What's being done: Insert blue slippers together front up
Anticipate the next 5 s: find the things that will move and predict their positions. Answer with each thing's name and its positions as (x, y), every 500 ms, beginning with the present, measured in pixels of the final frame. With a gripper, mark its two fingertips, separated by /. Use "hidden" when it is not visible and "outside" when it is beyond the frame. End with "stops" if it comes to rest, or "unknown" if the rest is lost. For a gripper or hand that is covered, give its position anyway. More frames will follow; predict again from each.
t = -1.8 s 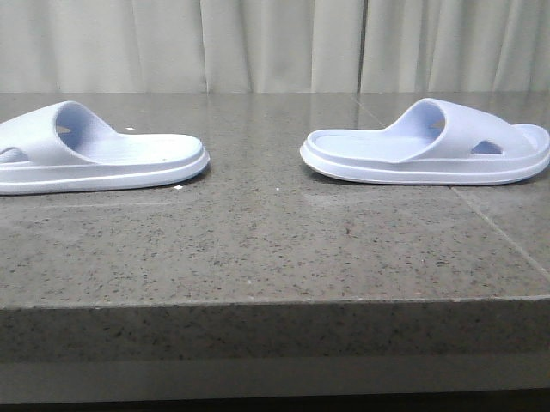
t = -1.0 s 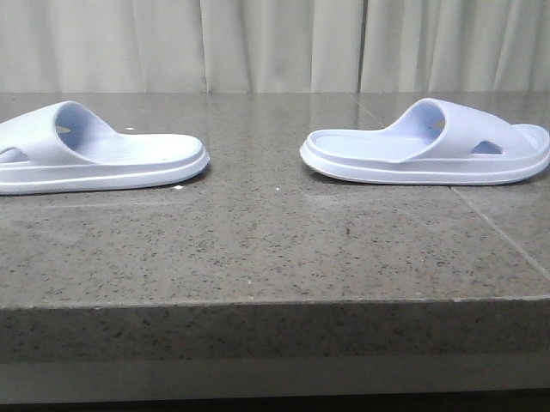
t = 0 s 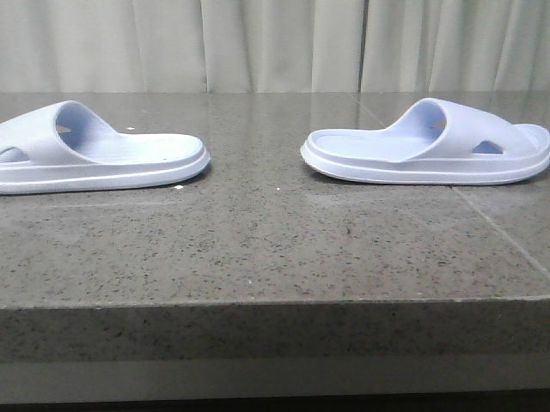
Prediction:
pale blue slipper: (84, 154) (84, 154) (84, 154) (84, 154) (84, 154) (84, 154) (84, 154) (84, 154) (85, 154) (92, 152) (101, 152)

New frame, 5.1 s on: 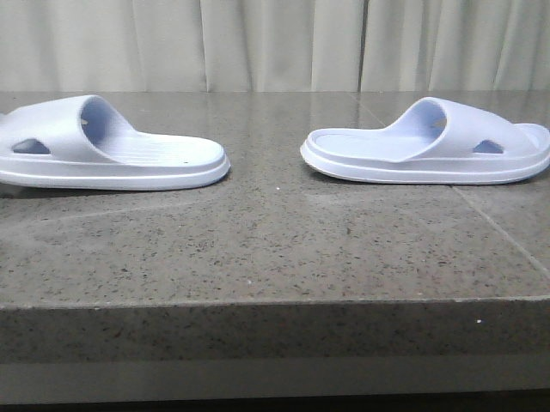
pale blue slipper: (102, 150) (113, 63) (141, 91) (140, 92) (139, 93) (139, 93) (139, 93) (139, 93) (145, 95) (176, 103) (218, 111)
pale blue slipper: (428, 148) (428, 148) (428, 148) (428, 148) (428, 148) (428, 148) (428, 148) (430, 139) (455, 104) (474, 64) (468, 46)
left gripper: outside outside (36, 38)/(19, 59) (36, 38)/(19, 60) (36, 39)/(19, 60) (36, 39)/(19, 60) (36, 39)/(19, 60) (36, 39)/(19, 60) (44, 40)/(26, 61) (79, 44)/(59, 66) (126, 56)/(105, 76)
right gripper: outside outside outside outside outside (541, 111)/(548, 158) (516, 131)/(548, 165) (520, 117)/(534, 136) (541, 59)/(548, 79) outside outside

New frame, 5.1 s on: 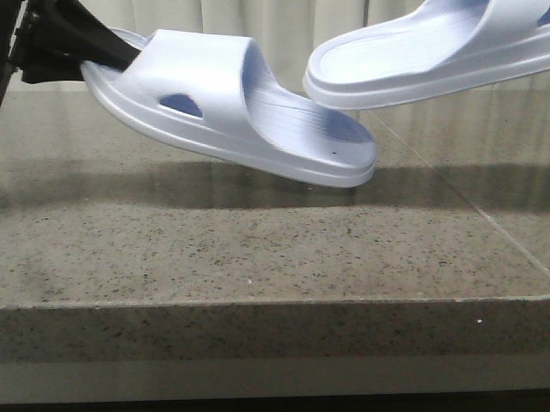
pale blue slipper: (229, 113) (222, 128) (243, 158) (241, 159) (243, 158) (265, 155) (268, 154) (262, 154) (262, 164) stops
pale blue slipper: (460, 48) (407, 88) (316, 135) (311, 138) (314, 137) (345, 130) (350, 127) (341, 125) (336, 128) stops
left gripper: (138, 60)/(118, 80) (137, 83)/(121, 101) (153, 136)/(137, 154) (151, 139)/(135, 157) (153, 136)/(138, 154) (172, 129)/(156, 148) (175, 127)/(159, 146) (170, 131)/(154, 149) (174, 121)/(143, 162) (106, 94)/(58, 127) outside
right gripper: outside (518, 48)/(536, 68) (408, 121)/(425, 137) (402, 127)/(419, 143) (404, 127)/(420, 146) (446, 105)/(487, 148) outside outside outside outside outside

